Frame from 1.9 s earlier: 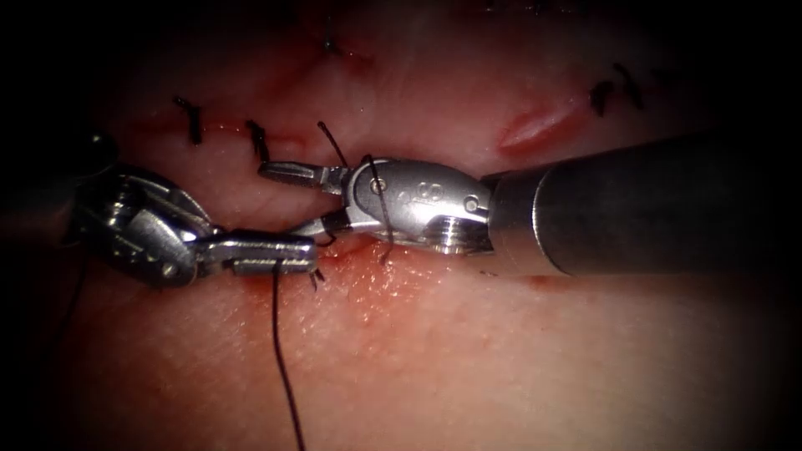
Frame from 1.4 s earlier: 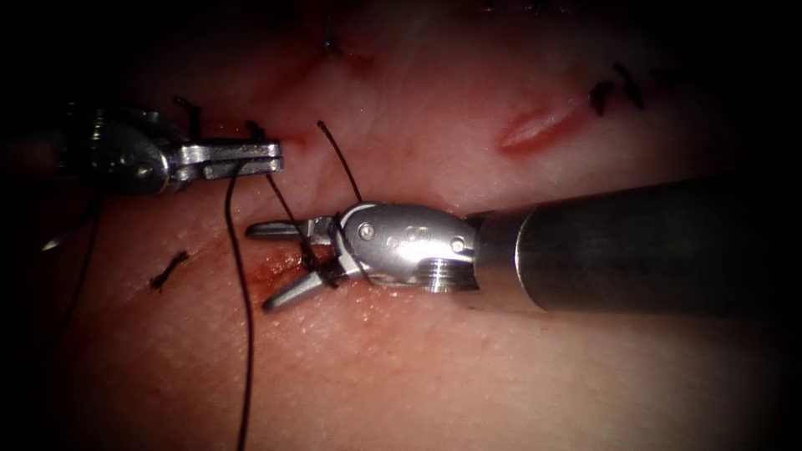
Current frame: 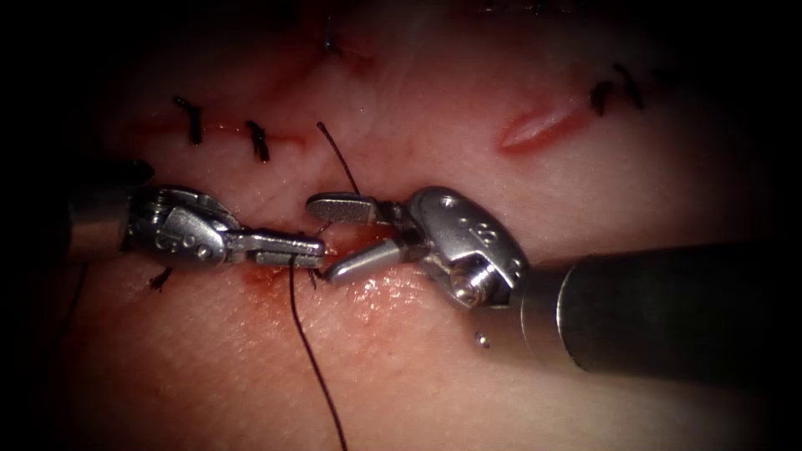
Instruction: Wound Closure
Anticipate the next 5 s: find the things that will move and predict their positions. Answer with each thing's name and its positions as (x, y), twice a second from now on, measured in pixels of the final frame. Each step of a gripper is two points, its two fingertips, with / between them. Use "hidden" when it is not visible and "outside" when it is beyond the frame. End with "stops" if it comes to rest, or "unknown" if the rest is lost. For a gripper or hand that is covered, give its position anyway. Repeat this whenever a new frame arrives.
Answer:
black suture thread: (294, 307) (335, 307) (375, 307) (374, 264) (363, 247) (348, 245) (333, 247) (327, 241) (356, 206) (375, 183) (364, 201)
left gripper: (325, 247)/(322, 262) (360, 264)/(358, 279) (396, 282)/(395, 296) (391, 238)/(391, 252) (379, 220)/(378, 235) (357, 205)/(356, 220) (328, 184)/(327, 199) (304, 156)/(304, 171) (300, 104)/(300, 118) (302, 74)/(302, 87) (311, 109)/(311, 124)
right gripper: (308, 204)/(325, 277) (320, 200)/(323, 269) (332, 197)/(322, 262) (352, 146)/(330, 204) (337, 128)/(311, 182) (328, 136)/(305, 179) (333, 156)/(317, 181) (338, 179)/(328, 191) (345, 218)/(335, 230) (343, 244)/(334, 256) (330, 241)/(322, 252)

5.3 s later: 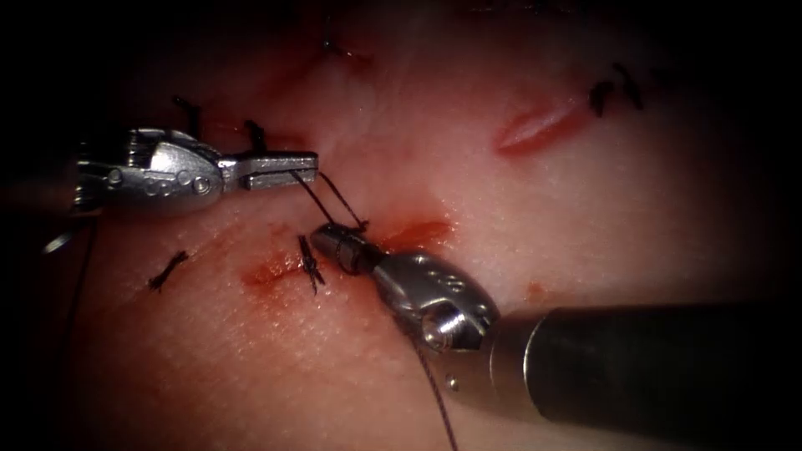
black suture thread: (343, 233) (360, 246) (383, 212) (368, 231) (363, 238) (353, 243) (350, 242) (349, 239) (349, 238) (351, 238) (375, 198)
left gripper: (317, 159)/(316, 177) (324, 150)/(324, 166) (311, 88)/(311, 102) outside (330, 0)/(330, 4) outside outside outside outside outside (313, 21)/(317, 38)
right gripper: (321, 228)/(313, 238) (341, 260)/(336, 269) (356, 265)/(350, 274) (368, 271)/(359, 283) (370, 274)/(360, 288) (390, 285)/(379, 298) (388, 294)/(376, 307) (379, 302)/(368, 314) (371, 317)/(360, 332) (368, 336)/(355, 354) (378, 326)/(353, 395)

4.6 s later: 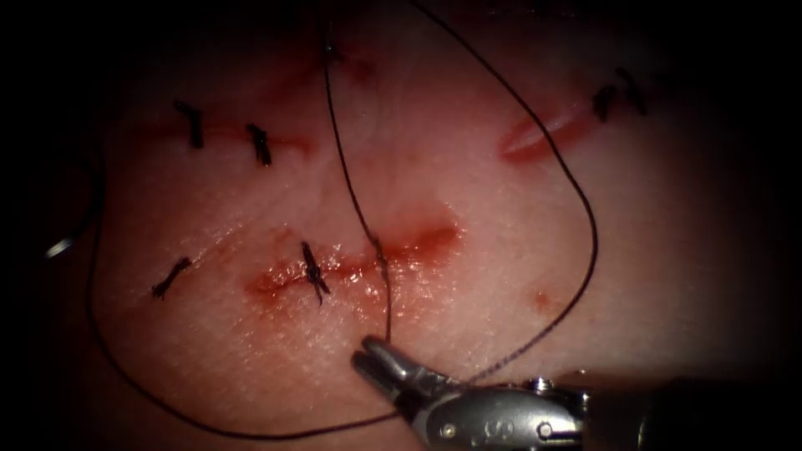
black suture thread: (351, 238) (381, 188) (217, 269) (270, 291) (323, 313) (331, 296) (338, 286) (345, 288) (351, 290) (344, 311) (344, 334)
left gripper: outside (313, 21)/(317, 38) (267, 165)/(267, 185) (311, 215)/(310, 234) (355, 266)/(352, 283) (354, 245)/(351, 262) (357, 235)/(354, 251) (366, 240)/(363, 256) (375, 245)/(371, 260) (370, 273)/(365, 288) (361, 299)/(356, 314)
right gripper: (367, 340)/(355, 358) (381, 323)/(352, 405) (365, 306)/(363, 318) (338, 239)/(338, 254) (312, 173)/(313, 189) (350, 231)/(355, 245) (372, 271)/(387, 288) (372, 283)/(405, 313) (372, 296)/(424, 337) (375, 296)/(410, 326) (376, 280)/(387, 293)

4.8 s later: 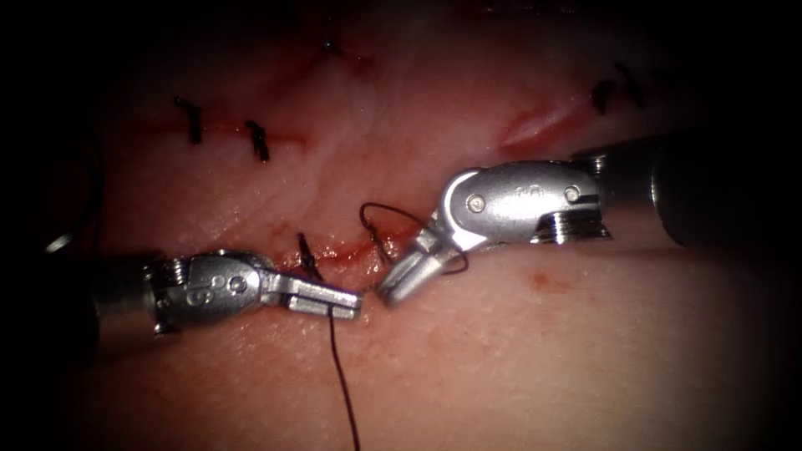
black suture thread: (335, 332) (359, 336) (382, 340) (385, 335) (386, 326) (386, 317) (373, 308) (271, 309) (276, 276) (303, 250) (310, 259)
left gripper: (361, 299)/(356, 314) outside outside outside outside outside outside (332, 286)/(328, 312) (322, 149)/(318, 170) (365, 88)/(362, 106) (363, 120)/(360, 136)
right gripper: (378, 292)/(390, 304) (373, 262)/(383, 275) (368, 233)/(377, 245) (357, 217)/(366, 229) (353, 198)/(360, 211) (351, 182)/(357, 195) (338, 158)/(368, 229) (391, 184)/(392, 199) (337, 157)/(337, 170) (273, 205)/(273, 218) (278, 199)/(278, 213)

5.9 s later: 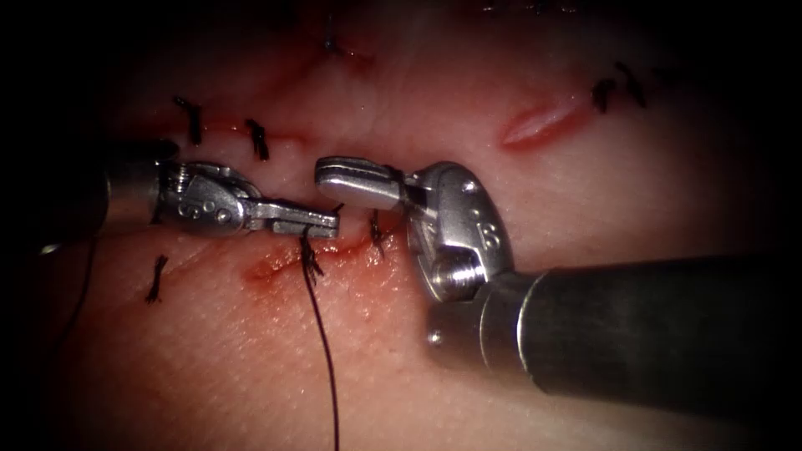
black suture thread: (313, 291) (325, 293) (336, 296) (347, 298) (331, 298) (331, 273) (344, 266) (345, 269) (345, 238) (348, 238) (354, 223)
short black suture scrap: (157, 278) (158, 291) (159, 303) (160, 316) stops
left gripper: (338, 219)/(336, 233) (351, 238)/(348, 252) (363, 256)/(361, 271) (376, 274)/(373, 289) (358, 263)/(356, 278) (320, 187)/(319, 201) (313, 114)/(311, 127) (331, 78)/(330, 89) (301, 24)/(301, 35) (303, 4)/(303, 16) (290, 1)/(290, 7)
right gripper: (317, 164)/(317, 179) (340, 162)/(324, 184) (362, 159)/(331, 188) (385, 157)/(338, 193) (367, 155)/(345, 176) (368, 168)/(360, 180) (374, 198)/(366, 210) (377, 213)/(370, 225) (390, 242)/(381, 253) (380, 244)/(371, 256) (383, 258)/(353, 303)

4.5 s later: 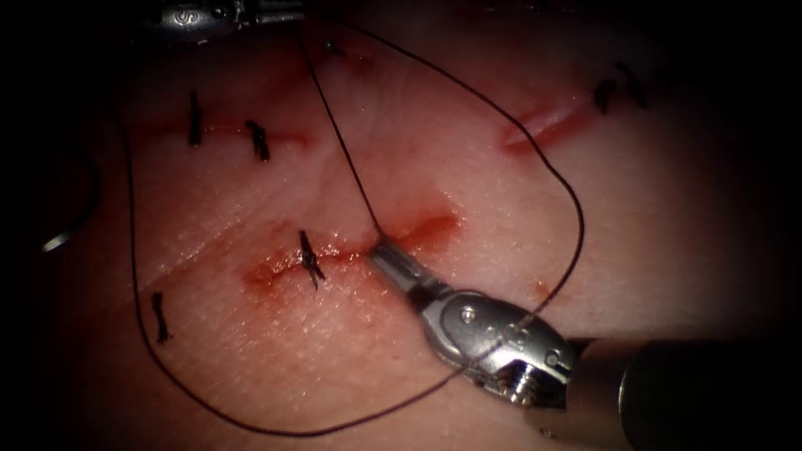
black suture thread: (348, 238) (354, 223) (353, 219) (334, 229) (315, 238) (300, 248) (292, 259) (284, 267) (277, 278) (289, 319) (399, 391)
left gripper: (303, 4)/(303, 16) (290, 1)/(290, 7) (282, 5)/(283, 7) (301, 31)/(303, 41) (320, 57)/(322, 75) (331, 81)/(333, 105) (330, 103)/(333, 128) (330, 120)/(332, 147) (325, 143)/(328, 169) (328, 247)/(331, 271) (367, 447)/(365, 449)
right gripper: (380, 244)/(371, 256) (383, 258)/(353, 303) (397, 253)/(351, 318) (404, 201)/(363, 266) (411, 150)/(375, 215) (396, 123)/(366, 192) (350, 133)/(326, 210) (309, 139)/(293, 225) (297, 140)/(277, 226) (333, 147)/(312, 233) (475, 183)/(456, 266)

